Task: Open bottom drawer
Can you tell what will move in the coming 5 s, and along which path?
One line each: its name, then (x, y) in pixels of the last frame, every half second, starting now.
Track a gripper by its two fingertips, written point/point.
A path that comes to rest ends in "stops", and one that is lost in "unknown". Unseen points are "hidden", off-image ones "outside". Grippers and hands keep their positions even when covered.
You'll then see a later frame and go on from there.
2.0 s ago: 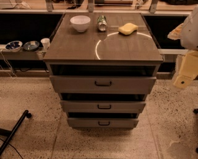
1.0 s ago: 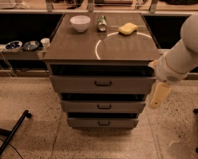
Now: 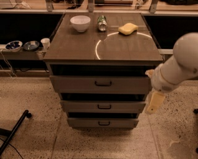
robot gripper with yellow fingers: (145, 73)/(149, 113) (139, 93)/(143, 129) (137, 99)/(141, 134) (134, 103)/(137, 135) (129, 108)/(132, 137) (127, 112)/(130, 140) (126, 115)/(129, 142) (126, 115)/(128, 141) (125, 114)/(126, 139) (125, 114)/(125, 138) (124, 115)/(124, 136)

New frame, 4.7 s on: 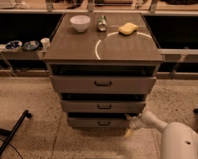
gray drawer with black handle: (103, 120) (103, 120) (103, 121) (103, 122) (103, 122) (103, 124) (103, 124) (103, 124) (103, 124) (103, 124) (103, 126)
robot gripper with yellow fingers: (125, 114)/(125, 137) (124, 115)/(123, 135) (123, 117)/(122, 134) (123, 118)/(122, 135) (122, 120)/(122, 135) (122, 122)/(121, 139) (123, 121)/(123, 141) (123, 120)/(123, 144) (121, 121)/(121, 143) (119, 123)/(120, 144) (116, 126)/(119, 145)

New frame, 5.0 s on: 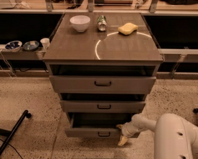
gray drawer with black handle: (103, 126) (103, 127) (103, 129) (103, 130) (103, 130) (103, 130) (103, 130) (103, 130) (103, 131) (103, 132) (103, 136)
robot gripper with yellow fingers: (116, 126)/(119, 145) (118, 129)/(121, 149) (120, 134)/(122, 153) (121, 134)/(123, 152) (120, 132)/(122, 147) (118, 131)/(119, 138) (116, 131)/(117, 134) (114, 132)/(114, 134) (112, 134)/(113, 137) (112, 137)/(113, 140) (115, 144)/(116, 146)

